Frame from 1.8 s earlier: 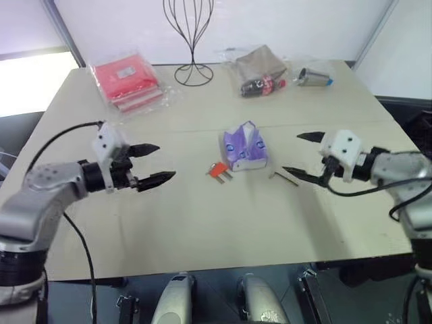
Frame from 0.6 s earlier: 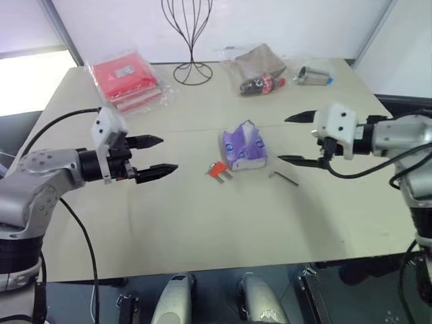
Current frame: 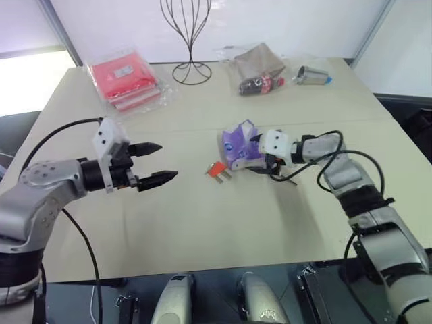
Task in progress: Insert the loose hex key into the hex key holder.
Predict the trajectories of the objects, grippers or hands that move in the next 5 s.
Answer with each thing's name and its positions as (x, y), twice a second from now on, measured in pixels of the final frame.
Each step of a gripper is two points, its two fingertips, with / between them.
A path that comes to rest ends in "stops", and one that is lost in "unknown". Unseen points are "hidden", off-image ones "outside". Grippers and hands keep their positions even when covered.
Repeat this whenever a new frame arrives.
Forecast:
purple tissue pack: (245, 146) (256, 111) (368, 97) (403, 138) hidden (393, 156) (388, 153) (387, 153) (387, 153) (390, 155) (393, 156)
orange hex key holder: (218, 171) (218, 171) (218, 171) (214, 170) (213, 170) (213, 170) (213, 170) (209, 171) stops
metal hex key: (284, 178) (284, 178) (284, 178) (280, 176) (279, 176) (279, 176) (276, 174) (275, 174) hidden hidden hidden
left gripper: (163, 147)/(178, 173) (162, 146)/(179, 171) (166, 146)/(183, 171) (169, 145)/(186, 170) (169, 143)/(187, 169) (171, 143)/(188, 169) (162, 142)/(180, 168) (156, 141)/(175, 167) (155, 140)/(174, 165) stops
right gripper: (249, 140)/(245, 167) (260, 116)/(255, 132) (359, 102)/(355, 111) (399, 134)/(389, 139) (408, 128)/(368, 132) (300, 111)/(280, 136) (246, 132)/(239, 159) (227, 147)/(221, 173) (215, 154)/(210, 180) (216, 155)/(209, 180) (214, 167)/(210, 177)

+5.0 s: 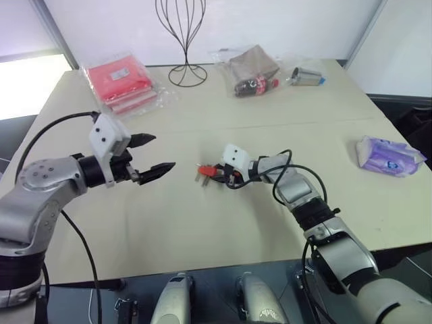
orange hex key holder: (207, 172) (223, 138) (208, 117) (206, 118) (204, 120) stops
metal hex key: hidden (279, 176) (279, 176) (279, 176) (279, 176) (279, 176) (279, 176) (279, 176) (279, 176) (279, 176) (270, 152)
left gripper: (157, 137)/(175, 163) (160, 127)/(179, 151) (195, 114)/(209, 137) (194, 115)/(208, 135) (193, 116)/(206, 134) (198, 121)/(203, 127) stops
right gripper: (214, 167)/(210, 177) (227, 132)/(228, 141) (216, 107)/(217, 122) (214, 109)/(215, 123) (211, 110)/(213, 125) (211, 113)/(213, 128) (213, 112)/(215, 130) (252, 120)/(249, 147) (272, 134)/(266, 163) (279, 158)/(273, 173) (270, 147)/(266, 152)

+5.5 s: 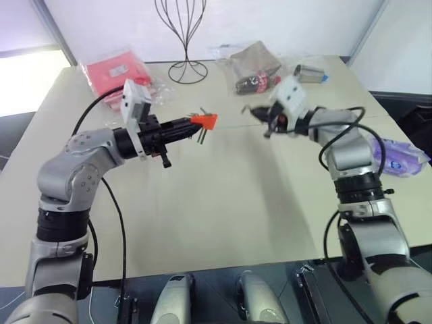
orange hex key holder: (205, 123) (206, 112) (208, 100) (209, 97) (208, 96) (208, 95) (208, 95) (208, 95) (208, 93) stops
metal hex key: (253, 113) (240, 73) (223, 46) (220, 56) (222, 59) (220, 59) (219, 58) (219, 57) (218, 56) stops
left gripper: (199, 120)/(203, 126) (200, 109)/(204, 115) (202, 99)/(206, 103) (203, 96)/(207, 101) (203, 95)/(207, 100) (202, 94)/(206, 99) (202, 93)/(206, 98) (202, 93)/(206, 98) (202, 92)/(206, 97) stops
right gripper: (252, 109)/(250, 111) (239, 66)/(237, 69) (223, 38)/(221, 41) (218, 48)/(216, 51) (221, 51)/(219, 54) (219, 51)/(217, 54) (218, 51)/(216, 53) (218, 49)/(216, 52) (217, 48)/(215, 51) stops

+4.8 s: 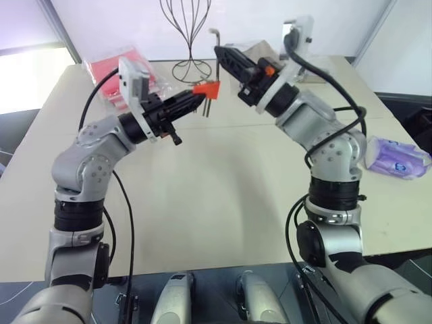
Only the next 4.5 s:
orange hex key holder: (207, 92) (207, 89) (206, 85) (206, 83) (205, 80) (213, 92) (236, 134) (247, 163) (243, 173) (248, 176)
metal hex key: (217, 54) (217, 51) (217, 48) (216, 53) (214, 70) (219, 94) (241, 136) (251, 166) (247, 174) (251, 177)
left gripper: (202, 90)/(206, 95) (201, 88)/(206, 92) (201, 84)/(205, 88) (200, 81)/(205, 85) (200, 79)/(204, 83) (207, 90)/(212, 94) (231, 133)/(236, 136) (242, 161)/(247, 164) (224, 164)/(234, 168) (187, 148)/(205, 152)
right gripper: (216, 47)/(214, 49) (216, 44)/(214, 46) (216, 40)/(214, 43) (223, 45)/(217, 49) (240, 62)/(223, 69) (261, 82)/(239, 95) (286, 87)/(260, 103) (299, 91)/(272, 108) (292, 93)/(265, 111) (288, 95)/(261, 113)

